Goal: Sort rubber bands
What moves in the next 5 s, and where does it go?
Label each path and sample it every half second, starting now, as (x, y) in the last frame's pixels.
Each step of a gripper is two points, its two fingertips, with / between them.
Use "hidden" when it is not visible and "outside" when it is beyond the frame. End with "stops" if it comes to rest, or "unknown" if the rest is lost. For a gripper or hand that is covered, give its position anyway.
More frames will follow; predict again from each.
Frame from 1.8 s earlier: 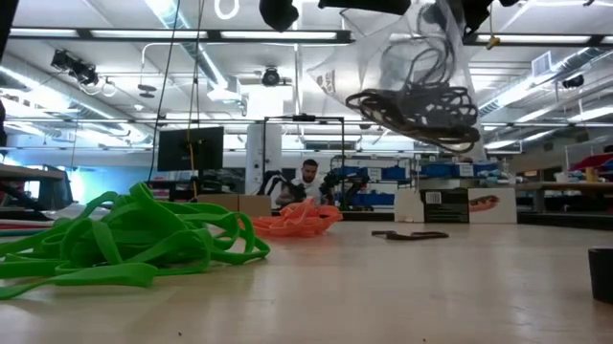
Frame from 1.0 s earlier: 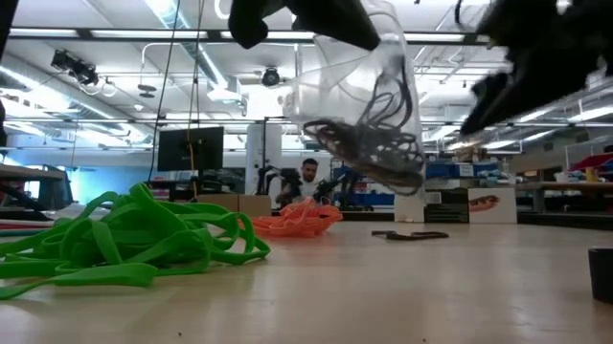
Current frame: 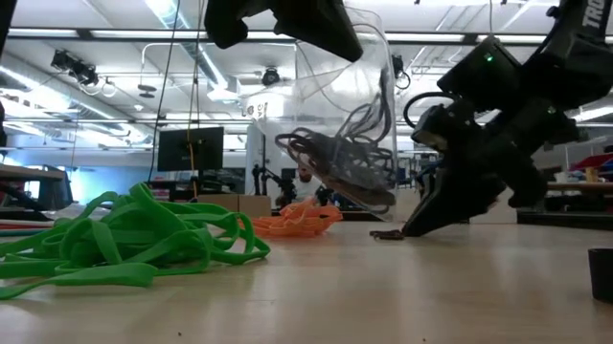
clear zip bag of black rubber bands: (331, 113) (346, 107) (360, 101) (374, 96) (375, 96) (379, 92) (386, 81) (396, 78) (407, 77) (422, 87) (452, 142)
black rubber band: (392, 235) (402, 169) (412, 104) (421, 38) (422, 47) (424, 55) (429, 62) (434, 65) (439, 67) (445, 81) (459, 143)
robot's left gripper: (356, 54)/(356, 54) (357, 50)/(356, 51) (377, 37)/(377, 37) (387, 31)/(387, 31) (387, 28)/(387, 28) (388, 23)/(387, 24) (391, 21)/(390, 21) (399, 5)/(398, 6) (390, 17)/(390, 17) (392, 31)/(387, 39) (370, 98)/(367, 98)
robot's right gripper: (422, 256)/(421, 255) (416, 143)/(416, 143) outside outside (418, 25)/(418, 26) (423, 35)/(415, 43) outside (451, 3)/(424, 19) (441, 63)/(439, 64) (461, 20)/(461, 20) (480, 93)/(480, 93)

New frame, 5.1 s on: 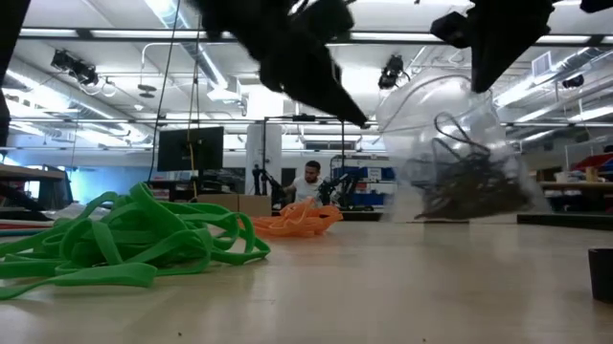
clear zip bag of black rubber bands: (458, 153) (443, 128) (447, 116) (442, 121) (422, 131) (387, 144) (362, 148) (360, 146) (361, 146) (365, 141) (379, 130)
black rubber band: (462, 155) (445, 133) (449, 123) (447, 128) (431, 139) (391, 162) (364, 172) (365, 169) (368, 167) (376, 162) (392, 151)
robot's left gripper: (365, 119)/(363, 118) (348, 113)/(348, 100) (378, 99)/(377, 83) (381, 105)/(377, 90) (364, 71)/(363, 70) (331, 85)/(331, 85) (320, 81)/(319, 81) (324, 84)/(324, 84) (330, 80)/(330, 80) (328, 84)/(328, 83) (329, 88)/(328, 85)
robot's right gripper: (479, 89)/(479, 89) (464, 54)/(464, 54) (449, 52)/(449, 52) (444, 51)/(444, 51) (481, 75)/(481, 75) (469, 71)/(466, 71) (491, 92)/(476, 98) (453, 130)/(447, 137) (424, 115)/(422, 119) (419, 105)/(418, 107) (418, 107)/(418, 107)

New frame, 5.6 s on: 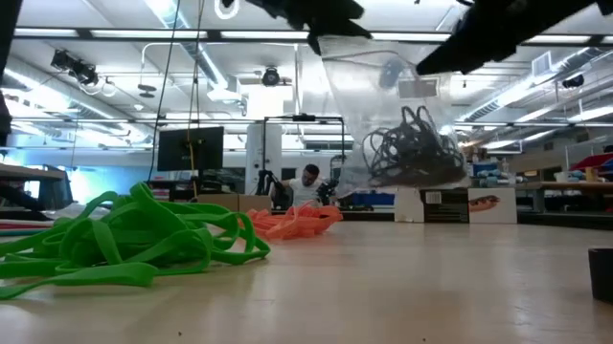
clear zip bag of black rubber bands: (395, 116) (387, 115) (379, 114) (372, 114) (372, 115) (372, 116) (372, 118) (377, 118) (363, 114) (381, 132) (391, 137)
black rubber band: (413, 138) (402, 139) (391, 141) (380, 142) (385, 142) (390, 142) (394, 142) (396, 143) (374, 140) (402, 153) (417, 157)
robot's left gripper: (370, 39)/(361, 15) (386, 69)/(384, 50) (369, 86)/(368, 80) (364, 84)/(364, 84) (365, 83)/(364, 82) (380, 70)/(380, 59) (390, 65)/(389, 51) (394, 78)/(395, 71) (390, 71)/(390, 68) (376, 83)/(376, 77) (372, 95)/(372, 95)
robot's right gripper: (418, 69)/(418, 69) (399, 50)/(399, 50) (401, 53)/(401, 53) (416, 65)/(411, 69) (416, 71)/(416, 71) (407, 65)/(407, 65) (403, 62)/(403, 62) (403, 63)/(403, 63) (405, 66)/(405, 66) stops

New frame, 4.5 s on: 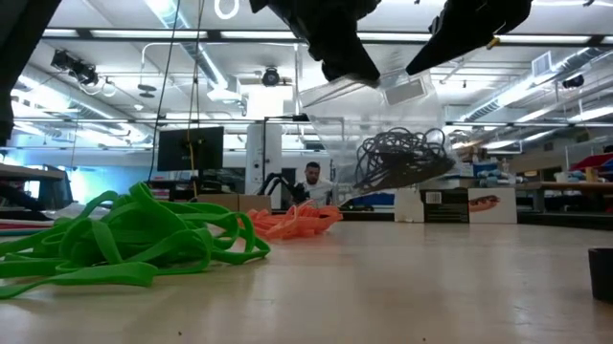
clear zip bag of black rubber bands: (381, 132) (391, 137) (393, 137) (395, 137) (395, 137) (396, 137) (398, 136) (403, 140) (403, 140) (391, 157) (365, 164)
black rubber band: (402, 153) (417, 157) (421, 158) (423, 158) (423, 158) (424, 158) (425, 156) (428, 161) (428, 161) (400, 184) (374, 191)
robot's left gripper: (376, 83)/(376, 77) (372, 95)/(372, 95) (359, 112)/(357, 107) (346, 115)/(346, 115) (332, 126)/(329, 120) (325, 127)/(324, 124) (322, 145)/(321, 145) (323, 146)/(318, 139) (334, 134)/(332, 130) (323, 137)/(323, 137) (301, 144)/(300, 144)
robot's right gripper: (408, 70)/(408, 70) (407, 70)/(407, 70) (408, 70)/(408, 70) (408, 70)/(408, 70) (408, 70)/(408, 70) (408, 70)/(408, 70) (408, 70)/(408, 70) (411, 74)/(411, 74) (411, 74)/(411, 74) (419, 77)/(416, 80) (433, 119)/(430, 120)

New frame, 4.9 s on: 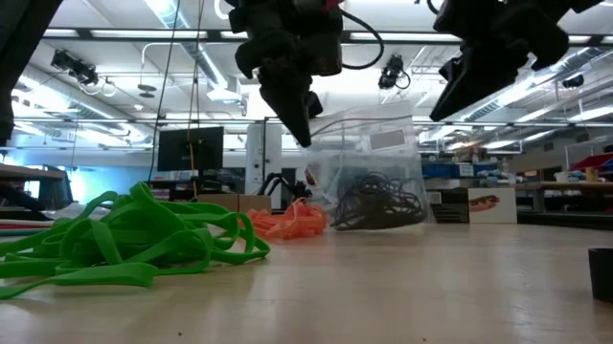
clear zip bag of black rubber bands: (366, 168) (360, 145) (326, 169) (336, 158) (342, 153) (340, 155) (338, 156) (337, 157) (338, 157) (341, 157) (346, 157)
black rubber band: (376, 196) (365, 173) (324, 194) (338, 184) (343, 180) (339, 183) (337, 184) (336, 185) (337, 184) (341, 184) (350, 184)
robot's left gripper: (306, 143)/(306, 143) (308, 114)/(308, 114) (289, 131)/(289, 131) (297, 118)/(297, 118) (290, 113)/(290, 113) (289, 113)/(289, 113) (290, 113)/(290, 113) (293, 112)/(293, 112) stops
robot's right gripper: (437, 115)/(432, 117) (418, 111)/(415, 112) (431, 145)/(430, 146) (410, 137)/(410, 137) (396, 128)/(395, 131) (403, 136)/(400, 138) (399, 132)/(397, 134) (395, 117)/(393, 119) (384, 116)/(382, 118) stops

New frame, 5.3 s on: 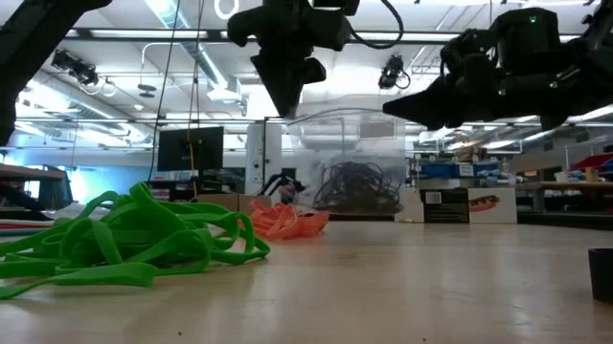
clear zip bag of black rubber bands: (349, 158) (361, 165) (363, 168) (364, 171) (364, 174) (358, 176) (347, 178) (346, 178) (353, 175) (359, 174) (359, 175)
black rubber band: (355, 184) (374, 192) (377, 196) (377, 199) (376, 201) (373, 202) (366, 203) (365, 204) (371, 202) stops
robot's left gripper: (289, 118)/(282, 115) (373, 72)/(368, 63) (384, 112)/(383, 105) (384, 133)/(386, 127) (391, 134)/(392, 130) (387, 134)/(387, 134) (358, 146)/(358, 146) (361, 145)/(361, 145) (381, 135)/(381, 135) (388, 131)/(388, 131) (380, 135)/(380, 135)
robot's right gripper: (384, 106)/(384, 106) (392, 110)/(392, 110) (393, 117)/(393, 117) (394, 120)/(394, 120) (394, 123)/(394, 123) (395, 125)/(395, 125) (395, 127)/(395, 127) (399, 130)/(396, 133) stops

